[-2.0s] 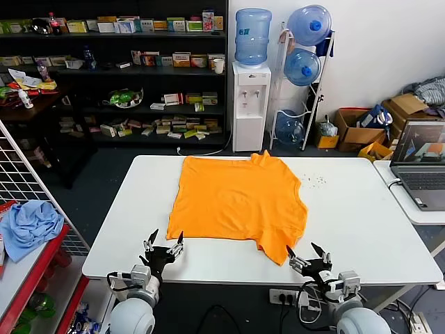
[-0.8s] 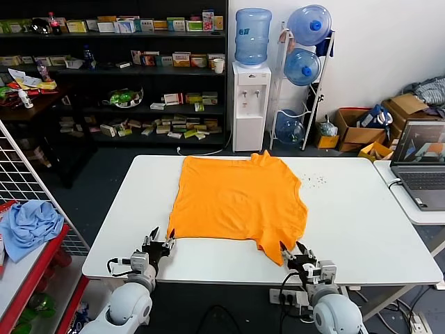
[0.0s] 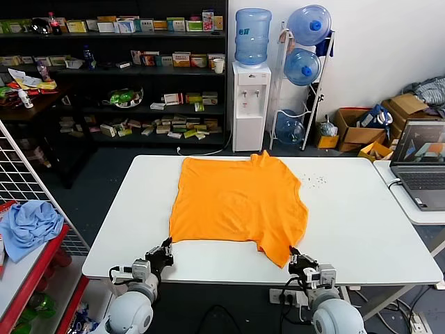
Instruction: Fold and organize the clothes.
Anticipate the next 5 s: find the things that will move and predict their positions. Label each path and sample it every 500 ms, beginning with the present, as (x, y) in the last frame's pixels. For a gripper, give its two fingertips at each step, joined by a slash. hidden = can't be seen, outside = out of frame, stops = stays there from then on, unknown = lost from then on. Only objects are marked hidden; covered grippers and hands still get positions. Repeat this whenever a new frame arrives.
orange T-shirt: (241, 202) (243, 214) (247, 218) (245, 206) (245, 205) (245, 205) (245, 205) (248, 208) (251, 218) (252, 225) (252, 225)
robot's left gripper: (169, 240)/(171, 240) (163, 240)/(165, 241) (166, 239)/(167, 239) (168, 223)/(170, 224) (174, 219)/(177, 219) (161, 226)/(179, 228) (160, 231)/(182, 232) (170, 236)/(177, 237) (170, 243)/(172, 243) (169, 251)/(175, 252) (163, 245)/(185, 249)
robot's right gripper: (296, 249)/(294, 249) (310, 262)/(307, 262) (315, 249)/(313, 250) (310, 221)/(308, 221) (308, 214)/(302, 215) (322, 229)/(302, 234) (321, 240)/(303, 244) (316, 246)/(312, 247) (323, 255)/(321, 255) (326, 257)/(316, 260) (333, 244)/(307, 250)

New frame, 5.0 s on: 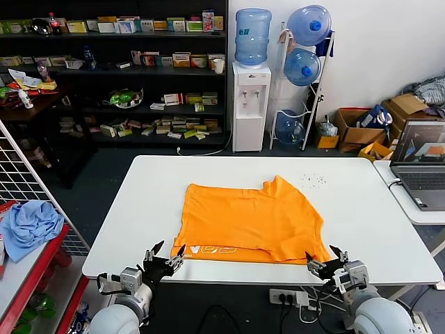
orange T-shirt: (252, 225) (252, 225) (252, 225) (252, 225) (252, 225) (252, 224) (246, 223) (244, 233) (247, 239) stops
robot's left gripper: (163, 245)/(185, 249) (167, 214)/(191, 218) (175, 193)/(197, 196) (182, 182)/(202, 184) (188, 187)/(202, 189) (193, 192)/(196, 192) (184, 193)/(185, 194) (174, 211)/(175, 211) (177, 234)/(182, 235) (168, 238)/(187, 239) (170, 244)/(188, 243)
robot's right gripper: (333, 244)/(307, 250) (326, 204)/(302, 207) (316, 188)/(295, 189) (309, 189)/(289, 189) (302, 193)/(291, 193) (297, 192)/(295, 192) (302, 189)/(301, 189) (311, 211)/(309, 212) (316, 232)/(310, 234) (322, 235)/(301, 240) (322, 237)/(297, 244)

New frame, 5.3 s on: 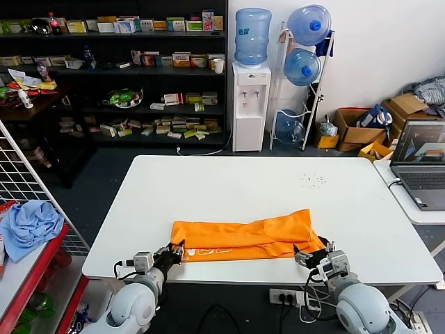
orange T-shirt: (247, 239) (232, 237) (192, 231) (181, 229) (195, 229) (203, 230) stops
robot's left gripper: (175, 244)/(185, 243) (175, 238)/(177, 238) (128, 223)/(130, 223) (119, 213)/(121, 213) (171, 213)/(173, 213) (209, 218)/(211, 218) (222, 217)/(235, 217) (198, 219)/(221, 222) (170, 223)/(191, 226) (161, 226)/(181, 227) (171, 228)/(183, 228)
robot's right gripper: (322, 239)/(296, 247) (319, 238)/(293, 244) (318, 227)/(292, 233) (320, 224)/(293, 230) (325, 225)/(299, 230) (325, 224)/(298, 230) (322, 225)/(295, 230) (319, 226)/(293, 232) (317, 226)/(291, 234) stops

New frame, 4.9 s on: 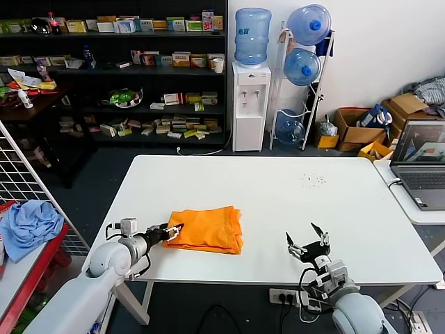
orange T-shirt: (204, 230) (207, 230) (179, 226) (130, 219) (97, 213) (92, 209) (110, 207) (140, 214) (170, 217) (198, 221) (198, 221)
robot's left gripper: (168, 226)/(183, 227) (177, 229)/(181, 229) (158, 226)/(160, 226) (107, 215)/(109, 216) (56, 197)/(59, 198) (65, 192)/(67, 193) (113, 199)/(115, 199) (158, 207)/(160, 207) (209, 214)/(211, 214) (224, 206)/(237, 204) (173, 211)/(197, 214)
robot's right gripper: (315, 225)/(290, 234) (316, 225)/(290, 234) (311, 222)/(286, 230) (303, 219)/(278, 227) (302, 215)/(276, 223) (302, 217)/(276, 225) (308, 222)/(282, 230) (315, 226)/(289, 234) (325, 226)/(298, 233) (325, 224)/(298, 231) (322, 220)/(296, 227)

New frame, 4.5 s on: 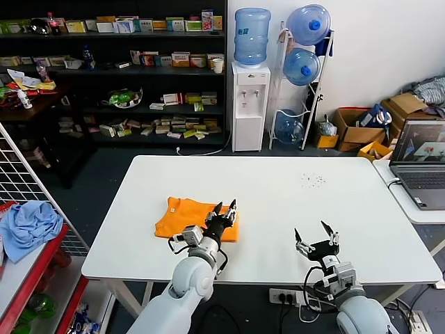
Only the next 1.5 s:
robot's left gripper: (224, 206)/(237, 204) (173, 211)/(197, 214) (146, 220)/(172, 226) (139, 222)/(165, 229)
robot's right gripper: (325, 224)/(298, 231) (322, 220)/(296, 227) (325, 217)/(299, 222) (335, 222)/(307, 226)

